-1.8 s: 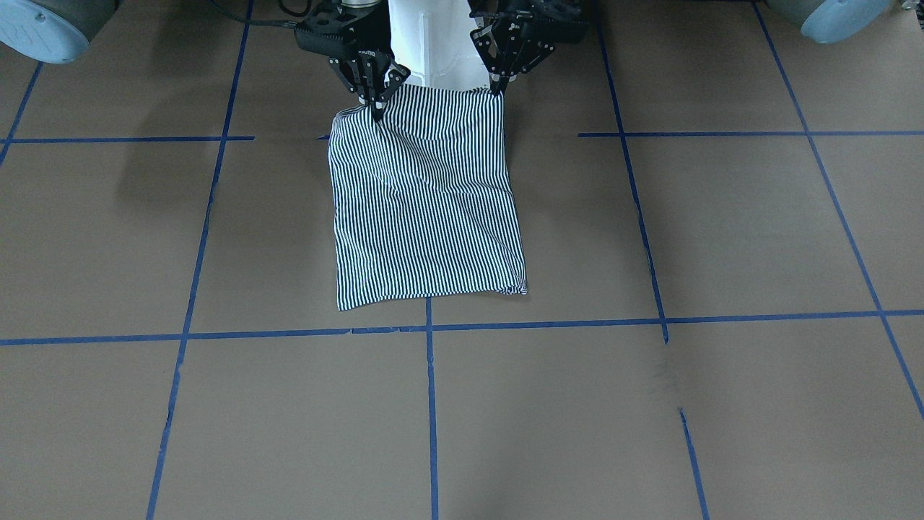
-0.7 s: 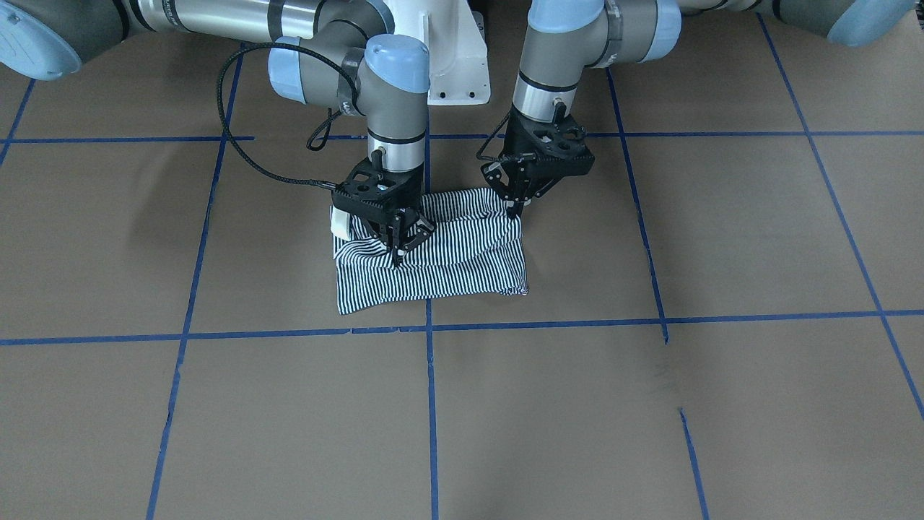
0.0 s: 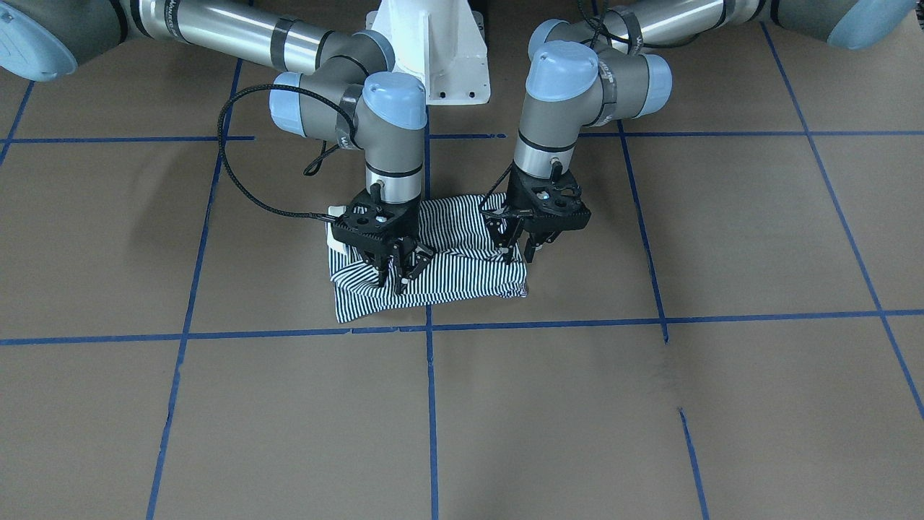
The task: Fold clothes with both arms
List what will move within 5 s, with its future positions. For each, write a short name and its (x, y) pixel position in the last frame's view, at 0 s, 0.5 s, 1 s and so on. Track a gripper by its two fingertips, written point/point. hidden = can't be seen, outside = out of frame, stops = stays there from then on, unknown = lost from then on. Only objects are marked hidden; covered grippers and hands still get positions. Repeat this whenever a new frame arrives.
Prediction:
robot's left gripper: (524, 261)/(508, 262) (574, 272)/(522, 267) (604, 282)/(548, 271) (605, 282)/(549, 271) (605, 281)/(549, 271) stops
robot's right gripper: (397, 290)/(389, 287) (440, 281)/(392, 270) (453, 257)/(402, 256) (455, 251)/(405, 252) (436, 290)/(385, 288) (410, 362)/(352, 358) (417, 352)/(357, 351) (408, 295)/(354, 295) (405, 281)/(359, 283) (386, 284)/(368, 285) (372, 293)/(371, 293)

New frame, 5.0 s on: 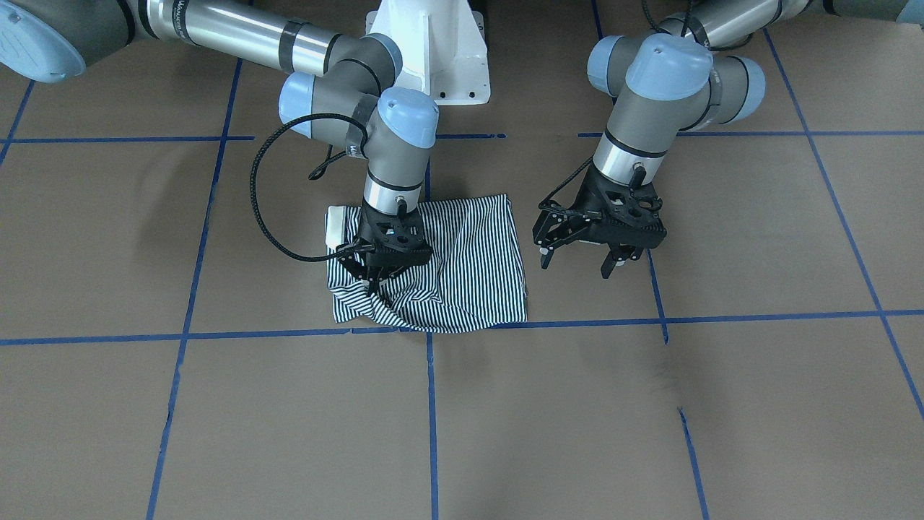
robot's left gripper: (601, 275)/(545, 266) (600, 275)/(544, 266) (599, 274)/(543, 265) (598, 274)/(543, 265) (597, 273)/(542, 264) (597, 267)/(542, 259) (596, 263)/(542, 255) (596, 263)/(541, 254) (608, 238)/(553, 226) (778, 208)/(711, 192) outside
robot's right gripper: (371, 295)/(370, 295) (353, 322)/(351, 322) (389, 329)/(345, 334) (413, 302)/(359, 311) (421, 286)/(380, 292) (416, 294)/(392, 297) (410, 307)/(386, 309) (382, 326)/(353, 328) (314, 327)/(249, 335) (65, 291)/outside outside

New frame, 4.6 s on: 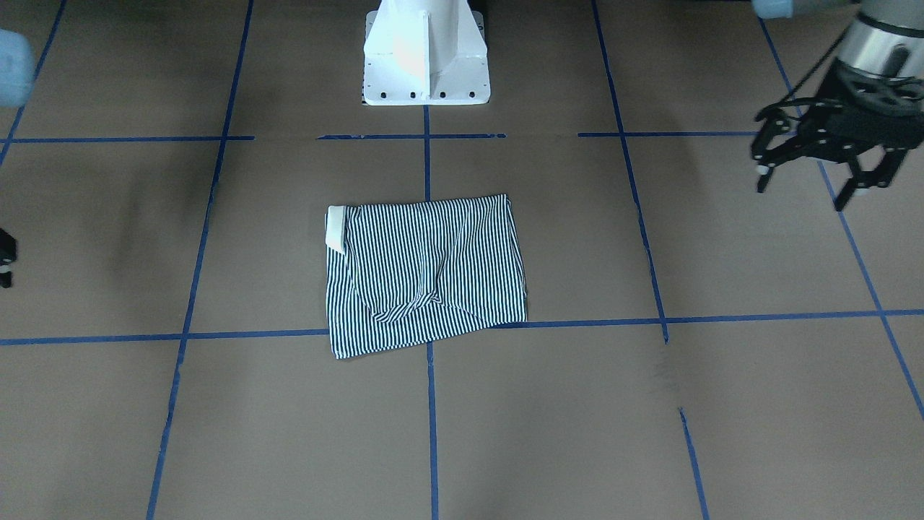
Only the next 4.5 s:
robot's left gripper: (827, 209)/(756, 192) outside outside outside outside outside outside stops
robot's right gripper: (15, 284)/outside outside outside outside stops

